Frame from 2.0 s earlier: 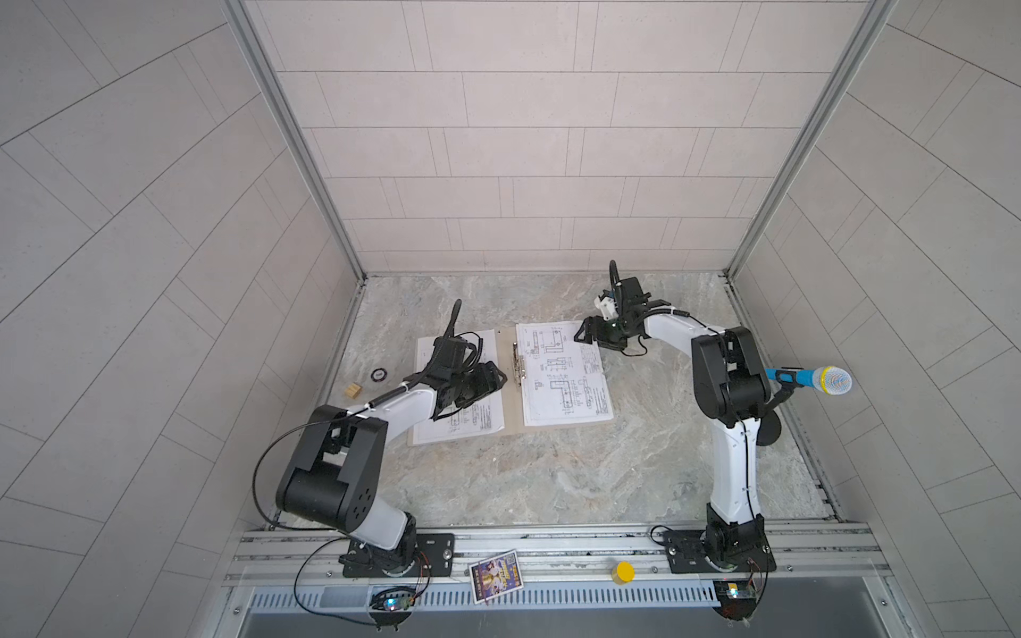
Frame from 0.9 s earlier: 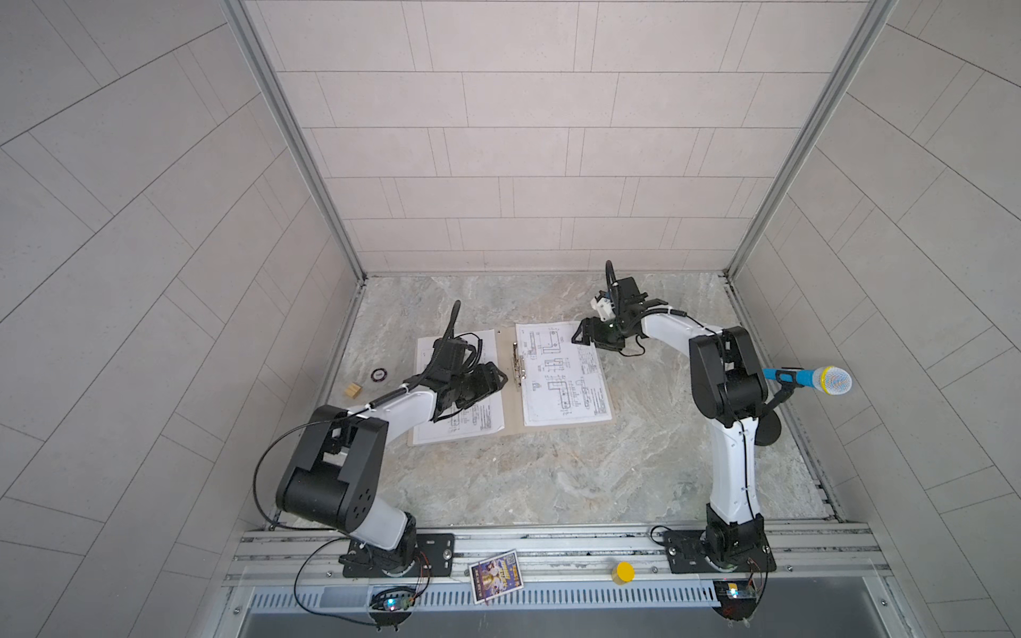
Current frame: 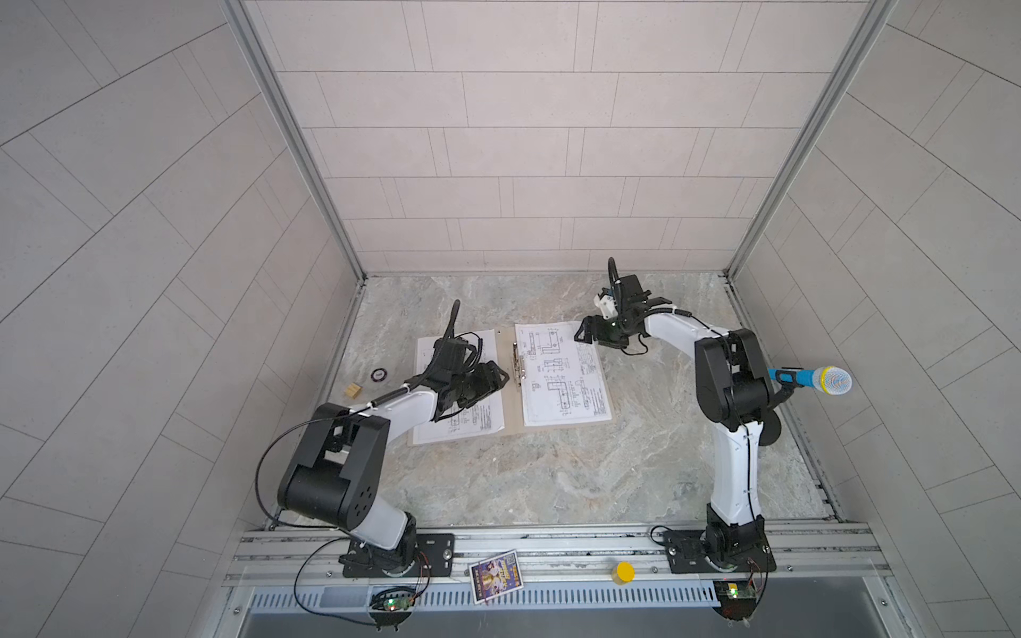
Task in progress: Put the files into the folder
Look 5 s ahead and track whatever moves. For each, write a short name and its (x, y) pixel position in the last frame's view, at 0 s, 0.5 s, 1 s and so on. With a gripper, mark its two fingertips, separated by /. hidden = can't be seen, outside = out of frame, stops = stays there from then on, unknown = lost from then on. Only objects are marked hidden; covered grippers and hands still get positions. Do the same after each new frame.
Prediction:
tan folder with metal clip: (510, 378) (510, 378) (510, 378) (521, 380) (529, 382) stops
white drawing sheet with red stamp: (560, 372) (560, 372) (560, 372) (570, 373) (579, 373) stops
white drawing sheet: (458, 384) (458, 384) (458, 384) (468, 388) (477, 391) stops
left gripper: (506, 383)/(509, 375) (520, 388)/(523, 380) (529, 378)/(533, 370) (541, 378)/(544, 370) (549, 378)/(552, 370) (538, 371)/(541, 364) (521, 366)/(524, 360) (520, 368)/(522, 362) stops
right gripper: (574, 338)/(577, 341) (587, 341)/(590, 346) (592, 343)/(597, 347) (597, 343)/(601, 348) (598, 341)/(602, 346) (584, 332)/(588, 337) (560, 325)/(563, 329) (539, 327)/(543, 331) (518, 329)/(523, 333) (518, 333)/(522, 338) (520, 346)/(525, 351)

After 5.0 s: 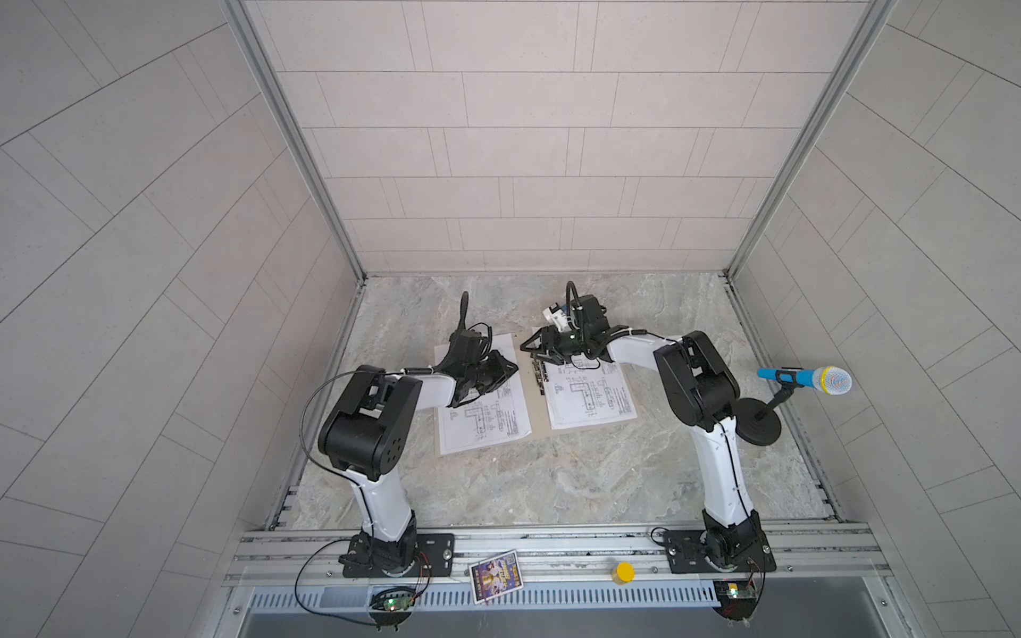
right gripper: (520, 346)/(525, 351) (520, 345)/(525, 351) (525, 351)/(530, 356) (538, 359)/(541, 364) (541, 364)/(544, 367) (543, 366)/(546, 369) (543, 369)/(546, 373) (536, 370)/(539, 375) stops

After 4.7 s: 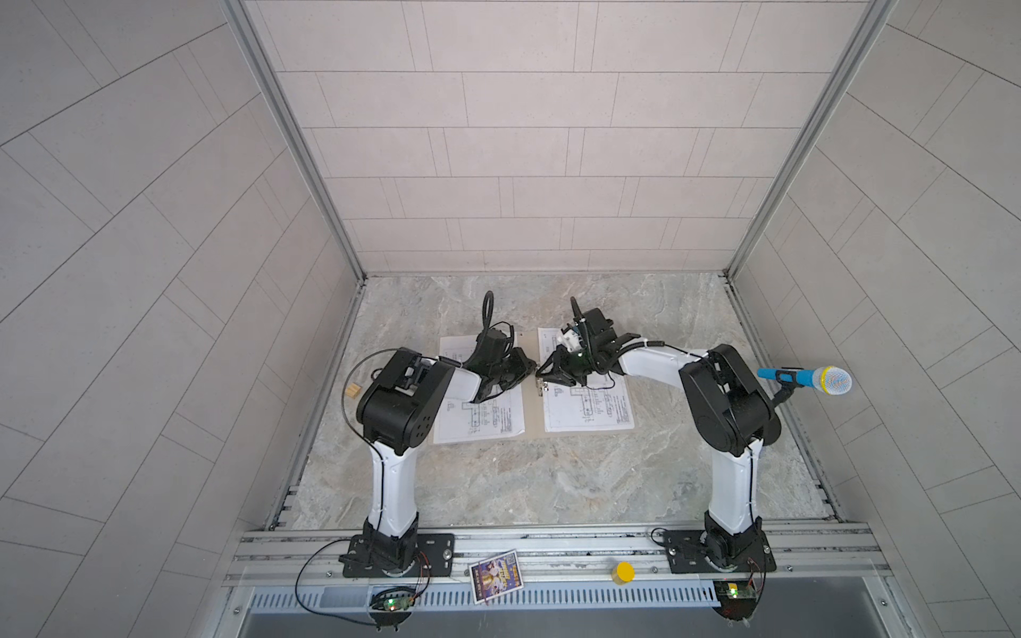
right gripper: (536, 373)/(539, 378) (536, 377)/(539, 381) (537, 380)/(540, 385) (541, 385)/(544, 388) (542, 386)/(546, 391) stops

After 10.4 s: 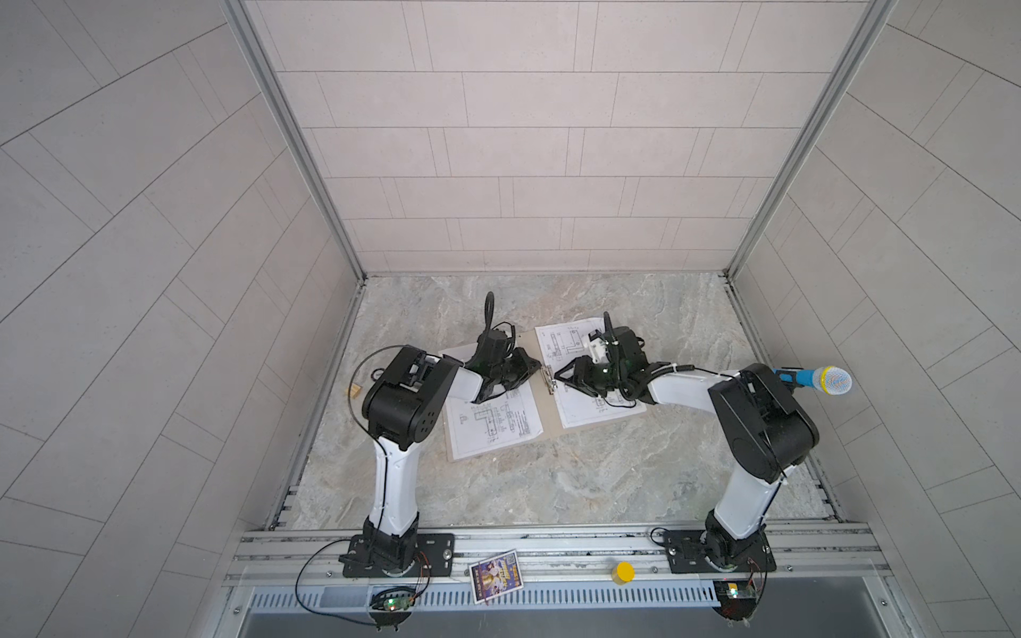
white drawing sheet: (488, 394) (488, 394) (488, 394) (483, 393) (481, 392) (481, 391) (482, 390) (483, 387) (484, 384) (486, 380) (489, 373)
left gripper: (541, 367)/(542, 362) (542, 365)/(544, 359) (518, 362)/(522, 353) (480, 384)/(479, 374) (464, 401)/(462, 390) (464, 402)/(463, 392) (464, 402)/(465, 392) (464, 393)/(466, 382) (464, 385)/(468, 373) (464, 376)/(469, 363) (469, 368)/(476, 354)
right gripper: (554, 375)/(562, 384) (609, 368)/(617, 375) (622, 372)/(629, 379) (618, 377)/(626, 383) stops

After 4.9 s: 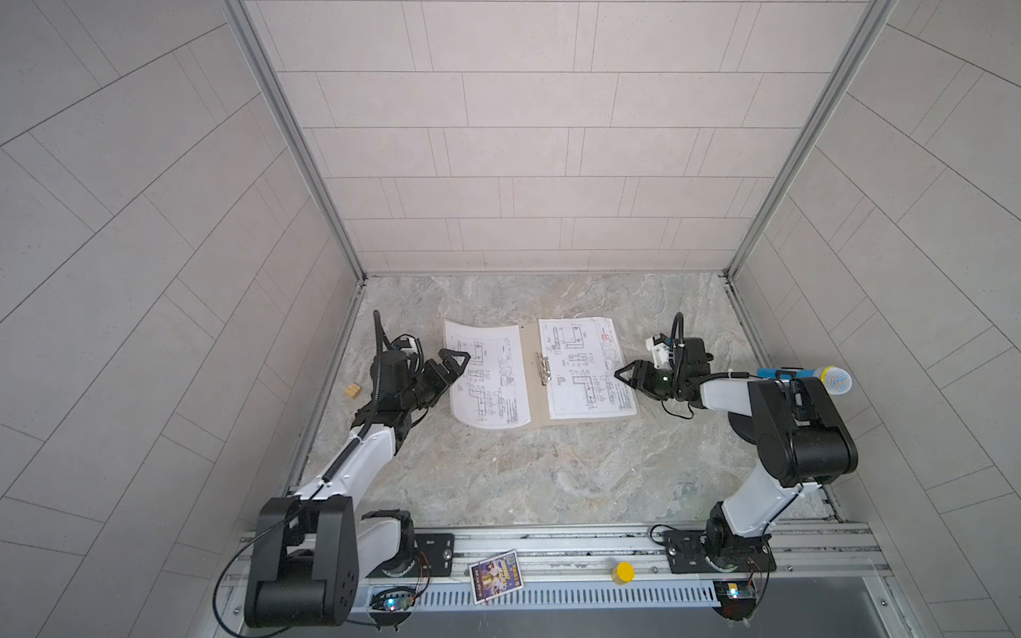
tan folder with metal clip: (536, 372) (542, 364) (547, 359) (558, 358) (570, 357) (580, 363) stops
white drawing sheet: (488, 376) (495, 360) (504, 351) hidden hidden hidden hidden hidden hidden hidden hidden
left gripper: (464, 368)/(471, 354) (488, 367)/(498, 352) (506, 357)/(515, 338) (550, 364)/(558, 347) (595, 370)/(601, 356) (602, 377)/(609, 364) (553, 375)/(559, 362) (519, 380)/(522, 367) (487, 391)/(485, 376) (466, 392)/(461, 380) (463, 396)/(459, 384)
right gripper: (614, 373)/(622, 381) (611, 375)/(619, 381) (609, 375)/(617, 381) (609, 377)/(617, 383) (608, 380)/(616, 384) (626, 382)/(632, 388) (641, 385)/(645, 392) (653, 365)/(660, 380) (680, 362)/(676, 389) (688, 367)/(680, 394) (673, 365)/(667, 392)

